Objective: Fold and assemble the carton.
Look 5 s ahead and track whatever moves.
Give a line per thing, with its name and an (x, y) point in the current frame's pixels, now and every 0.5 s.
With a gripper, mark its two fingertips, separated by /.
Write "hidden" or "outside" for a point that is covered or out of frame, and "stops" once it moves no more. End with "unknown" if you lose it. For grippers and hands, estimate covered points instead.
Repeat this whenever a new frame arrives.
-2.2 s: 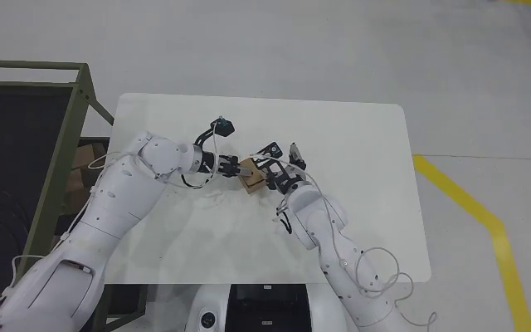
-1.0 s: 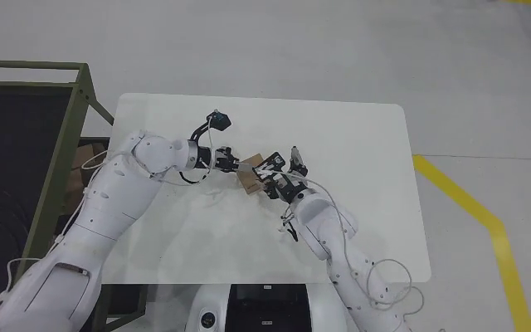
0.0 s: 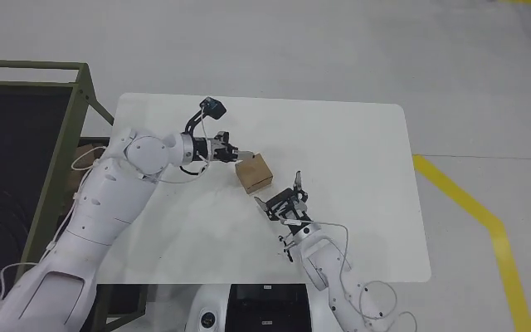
brown cardboard carton: (254, 173) (254, 173) (254, 173) (255, 173) (255, 173) (255, 173) (255, 173) (255, 172) (254, 169) (255, 167) (255, 163)
robot's left gripper: (227, 140)/(254, 158) (236, 141)/(263, 159) (242, 150)/(265, 168) (246, 153)/(266, 172) (246, 154)/(265, 173) (245, 157)/(263, 178) (245, 154)/(263, 175) (244, 155)/(262, 176) (244, 155)/(261, 177) (243, 150)/(260, 170) (229, 141)/(247, 159)
robot's right gripper: (252, 200)/(294, 173) (247, 204)/(287, 177) (239, 199)/(280, 176) (237, 193)/(278, 173) (236, 193)/(276, 172) (233, 190)/(273, 168) (234, 189)/(275, 168) (236, 187)/(275, 167) (240, 180)/(266, 166) (242, 179)/(268, 166) (241, 176)/(267, 162)

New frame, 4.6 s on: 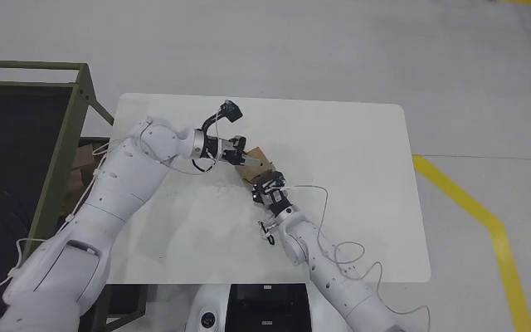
brown cardboard carton: (255, 167) (255, 162) (261, 158) (275, 164) (276, 161) (287, 158) (284, 156) (292, 128) (350, 72) (413, 60) (373, 83)
robot's left gripper: (243, 146)/(261, 165) (226, 140)/(244, 158) (206, 130)/(225, 146) (206, 130)/(225, 146) (210, 128)/(226, 145) (209, 128)/(215, 146) stops
robot's right gripper: (242, 180)/(268, 167) (241, 175)/(267, 161) (248, 172)/(275, 156) (260, 182)/(290, 163) (261, 178)/(291, 160) (274, 178)/(301, 153) (269, 180)/(297, 151) (278, 165)/(305, 117) (332, 126)/(353, 64) (389, 136)/(391, 49) (330, 153)/(387, 61)

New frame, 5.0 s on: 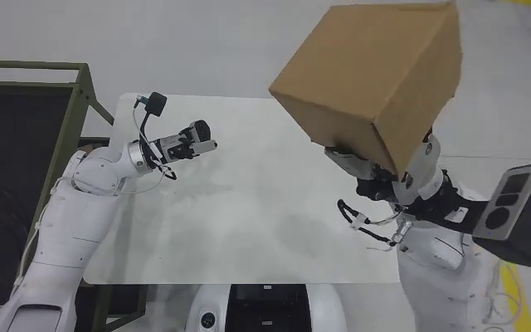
brown cardboard carton: (373, 83) (344, 77) (330, 86) (339, 102) (389, 89) (427, 63) (412, 69) (376, 95) (310, 151) (270, 191) (246, 222)
robot's right gripper: (330, 153)/(387, 61) (298, 119)/(388, 60) (297, 112)/(396, 84) (292, 132)/(400, 103) (324, 146)/(409, 83) (393, 121)/(419, 56) (400, 124)/(432, 54) (327, 158)/(369, 79) (289, 198)/(326, 118) (250, 249)/(268, 187) (234, 270)/(242, 217)

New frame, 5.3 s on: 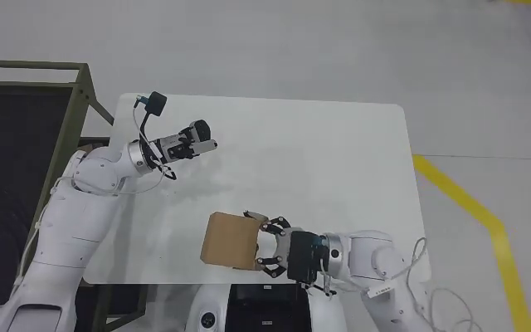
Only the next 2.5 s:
brown cardboard carton: (231, 241) (236, 239) (244, 230) (249, 226) stops
robot's left gripper: (209, 128)/(215, 146) (209, 128)/(215, 146) (209, 128)/(215, 146) (209, 128)/(215, 146) (209, 128)/(215, 146) (194, 109)/(208, 119)
robot's right gripper: (234, 269)/(242, 216) (244, 265)/(247, 225) (250, 245)/(256, 212) (253, 248)/(260, 207) (266, 251)/(282, 194) (298, 211)/(345, 173)

